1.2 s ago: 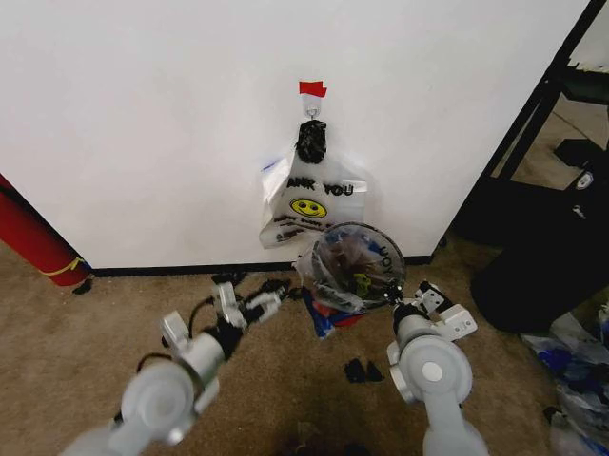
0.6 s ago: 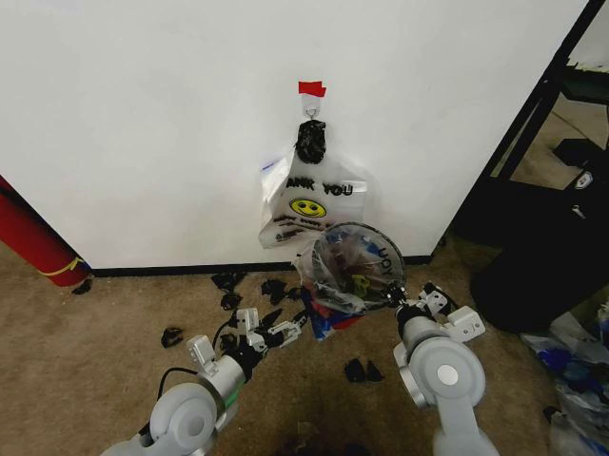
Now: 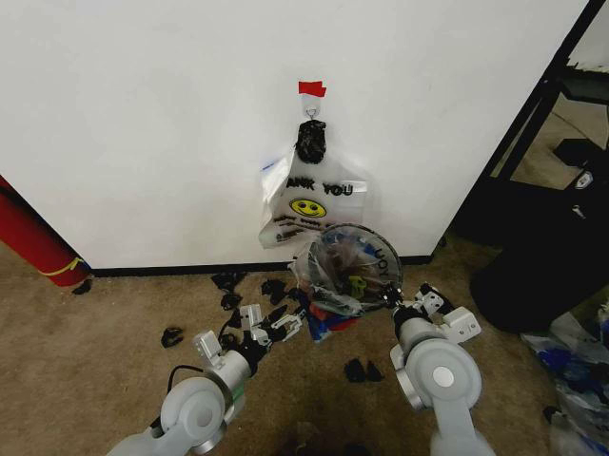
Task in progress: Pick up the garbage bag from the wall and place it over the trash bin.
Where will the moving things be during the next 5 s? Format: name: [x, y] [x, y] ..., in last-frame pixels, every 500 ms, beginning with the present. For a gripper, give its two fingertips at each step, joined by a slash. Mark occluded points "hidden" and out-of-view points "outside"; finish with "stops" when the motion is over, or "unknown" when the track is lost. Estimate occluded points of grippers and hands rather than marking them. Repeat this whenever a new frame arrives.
small round trash bin: [349, 279] [348, 276] [349, 276] [349, 276] [339, 287] [327, 300] [314, 313] [316, 313] [316, 317] [321, 319] [324, 318]
clear printed plastic garbage bag: [347, 272] [346, 269] [347, 270] [348, 271] [337, 283] [324, 297] [310, 312] [312, 312] [313, 318] [317, 321] [321, 320]
robot's left gripper: [285, 307]/[307, 303] [294, 311]/[301, 310] [308, 313]/[308, 313] [296, 319]/[308, 318] [270, 306]/[301, 308] [225, 274]/[264, 278] [170, 265]/[214, 262] [179, 273]/[223, 271] [187, 274]/[230, 272] [190, 277]/[232, 275] [193, 278]/[236, 277]
robot's right gripper: [389, 289]/[389, 289] [389, 284]/[389, 284] [386, 285]/[386, 285] [389, 285]/[389, 285] [385, 291]/[385, 290] [362, 308]/[362, 308] [353, 301]/[353, 301] [353, 299]/[353, 299] [356, 302]/[351, 299] [364, 306]/[345, 295] [378, 305]/[349, 291]

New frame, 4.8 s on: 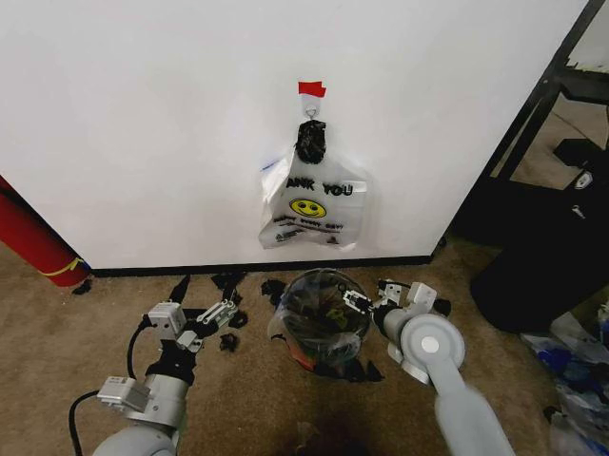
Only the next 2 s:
robot's left gripper: [190, 277]/[233, 275] [189, 274]/[233, 273] [160, 277]/[207, 275] [155, 274]/[204, 271] [160, 274]/[209, 271]
robot's right gripper: [373, 308]/[345, 294] [409, 280]/[376, 268] [470, 304]/[420, 297] [477, 313]/[422, 305] [474, 313]/[422, 305]

